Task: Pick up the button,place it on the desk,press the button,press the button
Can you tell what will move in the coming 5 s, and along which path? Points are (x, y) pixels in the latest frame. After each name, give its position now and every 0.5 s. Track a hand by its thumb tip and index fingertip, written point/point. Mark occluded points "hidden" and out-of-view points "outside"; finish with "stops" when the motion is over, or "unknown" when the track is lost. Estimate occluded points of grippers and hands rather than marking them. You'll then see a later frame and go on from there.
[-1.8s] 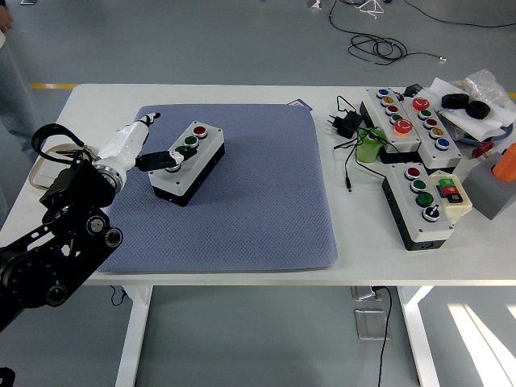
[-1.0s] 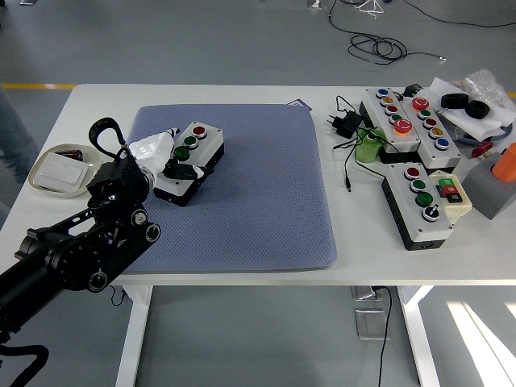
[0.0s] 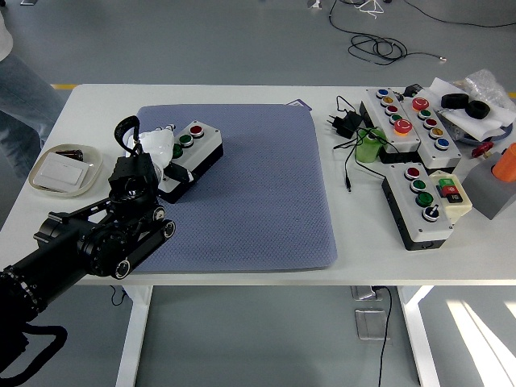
white and black push-button box: (183, 161) (179, 159) (174, 158) (169, 157) (199, 132) (240, 162) (233, 173) (227, 182) (223, 183) stops
white five-fingered robot hand: (195, 177)/(173, 127) (182, 182)/(167, 127) (177, 182)/(161, 127) (173, 181)/(156, 131) (201, 157)/(185, 106) (231, 186)/(240, 135) (222, 195)/(234, 146) (214, 203)/(228, 156) (210, 203)/(227, 158) (207, 204)/(230, 159) (207, 199)/(233, 154)

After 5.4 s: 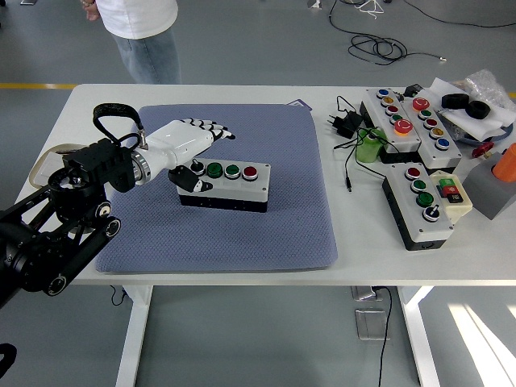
white five-fingered robot hand: (212, 186)/(235, 137) (206, 188)/(229, 138) (198, 201)/(224, 154) (207, 205)/(231, 163) (216, 208)/(239, 169) (211, 211)/(232, 171) (215, 206)/(236, 166) (227, 200)/(248, 162) (227, 206)/(246, 167) (228, 199)/(248, 160) (239, 171)/(248, 124)

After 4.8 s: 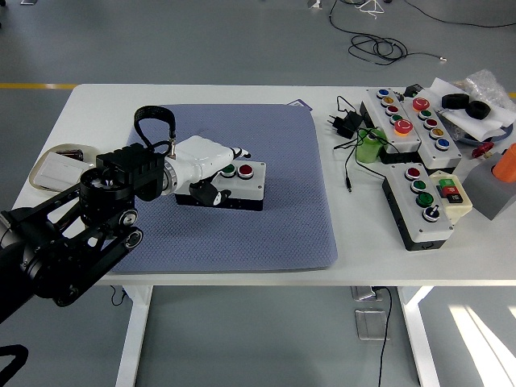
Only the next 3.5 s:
white five-fingered robot hand: (230, 193)/(250, 156) (254, 138)/(245, 76) (229, 98)/(210, 74) (206, 93)/(187, 73) (206, 103)/(188, 85) (206, 107)/(191, 93) (201, 106)/(187, 97) (196, 105)/(185, 102)

